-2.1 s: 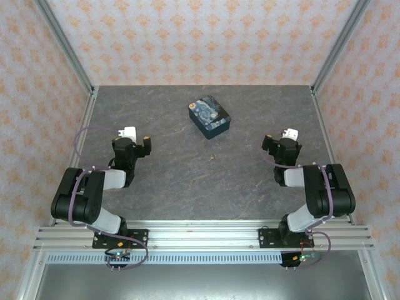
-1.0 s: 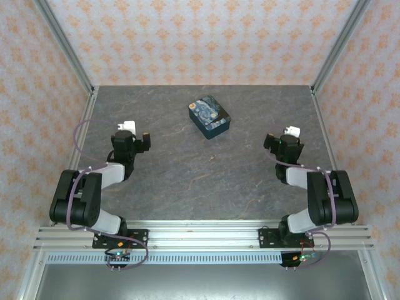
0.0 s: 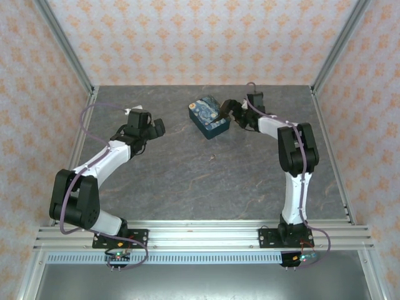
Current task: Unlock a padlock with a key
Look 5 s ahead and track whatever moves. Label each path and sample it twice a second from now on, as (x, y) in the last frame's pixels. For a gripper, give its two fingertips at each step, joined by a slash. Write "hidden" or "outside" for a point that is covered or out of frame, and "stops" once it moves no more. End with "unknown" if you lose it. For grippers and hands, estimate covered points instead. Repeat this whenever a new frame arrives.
blue Starry Night tin box: (209, 117) (186, 123) (187, 123) (191, 121) (192, 124) (195, 128) (198, 133) (199, 136) stops
small blue padlock: hidden hidden (197, 132) (199, 132) (197, 136) (197, 142) (198, 148) (198, 151) stops
robot's left gripper: (141, 129)/(161, 124) (145, 124)/(165, 117) (152, 139)/(169, 129) (162, 127)/(178, 116) (171, 119)/(188, 109) (178, 124)/(196, 115) (183, 132)/(201, 124) (182, 135)/(200, 128) (179, 133)/(197, 125) (163, 139)/(180, 129) (163, 151)/(180, 141)
robot's right gripper: (219, 109)/(231, 116) (190, 123)/(202, 125) (195, 94)/(208, 97) (191, 104)/(203, 108) (195, 116)/(206, 121) (202, 125)/(212, 131) (206, 132)/(216, 138) (206, 136)/(216, 142) (215, 132)/(228, 137) (214, 156)/(223, 157) (210, 158)/(217, 157)

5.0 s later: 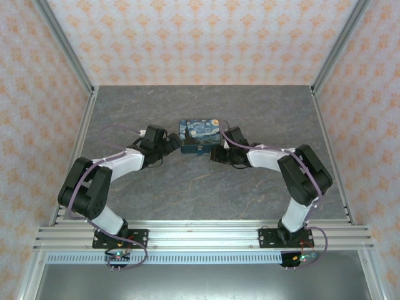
small silver key: hidden hidden hidden hidden (212, 161) hidden hidden hidden (206, 177) stops
robot's left gripper: (163, 151)/(180, 141) (167, 151)/(184, 142) (163, 148)/(180, 138) (164, 143)/(181, 133) (164, 142)/(181, 132) (164, 142)/(181, 132) (164, 141)/(181, 131) (165, 141)/(182, 131) (163, 140)/(180, 130) (163, 140)/(179, 129) (164, 144)/(180, 132)
robot's right gripper: (210, 158)/(217, 157) (210, 157)/(215, 156) (209, 163)/(213, 162) (209, 165)/(218, 163) (206, 157)/(211, 156) (206, 159)/(209, 159) (204, 167)/(206, 167) (200, 171)/(213, 166) (200, 157)/(220, 152) (202, 173)/(213, 172) (199, 174)/(208, 173)

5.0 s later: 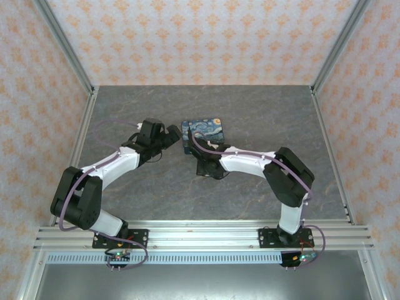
robot's left gripper: (164, 144)/(180, 132) (163, 144)/(178, 132) (163, 144)/(179, 133) (163, 144)/(179, 133) (166, 147)/(181, 136) (186, 153)/(198, 141) (195, 157)/(200, 142) (206, 154)/(207, 143) (210, 151)/(211, 139) (214, 148)/(214, 140) (214, 146)/(214, 142)
robot's right gripper: (199, 174)/(208, 173) (203, 177)/(209, 176) (203, 177)/(209, 177) (204, 178)/(204, 178) (211, 179)/(211, 179) (211, 163)/(211, 163) (211, 149)/(211, 149) (208, 140)/(208, 140) (207, 143)/(207, 143) (207, 144)/(207, 144) (208, 147)/(208, 147)

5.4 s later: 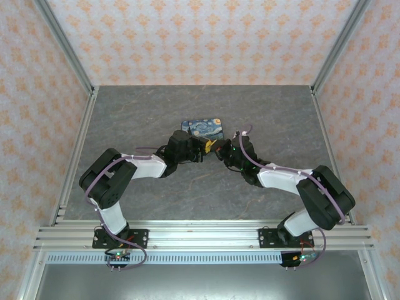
small silver key: hidden hidden hidden hidden hidden hidden (210, 182) (206, 183) (208, 185) (212, 188) (218, 189)
robot's left gripper: (214, 145)/(214, 143) (213, 145)/(213, 145) (206, 136)/(206, 136) (213, 158)/(213, 158) (213, 179)/(216, 179) (197, 168)/(213, 168) (173, 147)/(192, 140) (163, 148)/(182, 139) stops
robot's right gripper: (209, 146)/(209, 146) (212, 144)/(212, 144) (212, 149)/(217, 153) (215, 152)/(222, 156) (222, 161)/(229, 164) (222, 165)/(230, 168) (205, 178)/(214, 179) (195, 174)/(202, 174) (197, 184)/(206, 181) (206, 185)/(208, 185) (220, 183)/(226, 181)

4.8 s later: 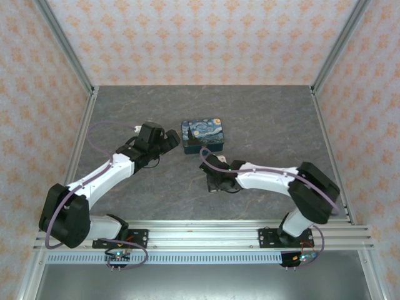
small silver key: (215, 190) hidden hidden hidden hidden hidden hidden (229, 188) (229, 187) hidden hidden
robot's left gripper: (160, 148)/(178, 137) (161, 148)/(179, 138) (161, 148)/(179, 138) (162, 149)/(180, 138) (162, 149)/(180, 139) (162, 150)/(180, 139) (162, 150)/(180, 139) (163, 150)/(180, 139) (163, 150)/(180, 139) (177, 151)/(192, 138) (189, 152)/(202, 138)
robot's right gripper: (213, 185)/(213, 185) (225, 185)/(238, 183) (222, 184)/(232, 182) (220, 181)/(229, 179) (221, 181)/(229, 179) (221, 185)/(228, 184) (222, 186)/(228, 184) (224, 186)/(225, 185) (227, 182)/(227, 182) (220, 167)/(220, 167) (215, 156)/(215, 156)

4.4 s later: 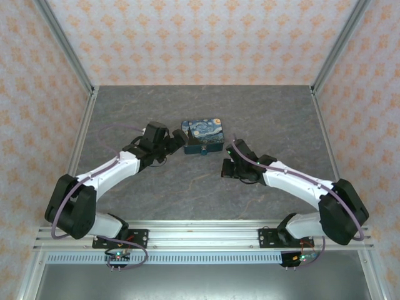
robot's left gripper: (172, 150)/(188, 138) (189, 153)/(202, 138) stops
robot's right gripper: (222, 171)/(222, 171) (215, 156)/(215, 156) (223, 174)/(223, 174) (222, 185)/(222, 185) (218, 186)/(228, 184) (219, 194)/(230, 188) (220, 193)/(229, 187) (221, 191)/(225, 188) (221, 190)/(223, 188) (222, 188)/(222, 188) (223, 186)/(223, 186)

